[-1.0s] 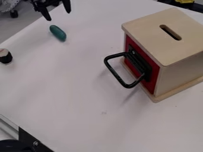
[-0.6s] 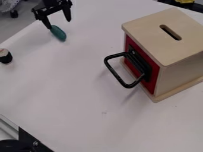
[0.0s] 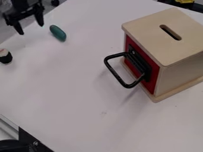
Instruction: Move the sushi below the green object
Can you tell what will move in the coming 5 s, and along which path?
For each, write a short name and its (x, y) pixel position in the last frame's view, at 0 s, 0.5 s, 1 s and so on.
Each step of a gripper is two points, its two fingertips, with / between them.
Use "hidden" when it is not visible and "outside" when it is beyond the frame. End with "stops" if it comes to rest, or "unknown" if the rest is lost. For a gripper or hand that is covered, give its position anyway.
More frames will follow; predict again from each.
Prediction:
sushi roll: (5, 56) (5, 56) (5, 56) (5, 56) (4, 57) (3, 57) (5, 51) (33, 45) (54, 56) (62, 63) (65, 64)
black gripper: (22, 34)/(42, 26) (4, 39)/(24, 30) (0, 47)/(17, 38) (0, 57)/(14, 47) (0, 64)/(12, 56) (0, 66)/(12, 61) (2, 60)/(14, 55) (30, 54)/(43, 49) (50, 65)/(63, 62) (58, 71)/(70, 68) (59, 72)/(74, 68)

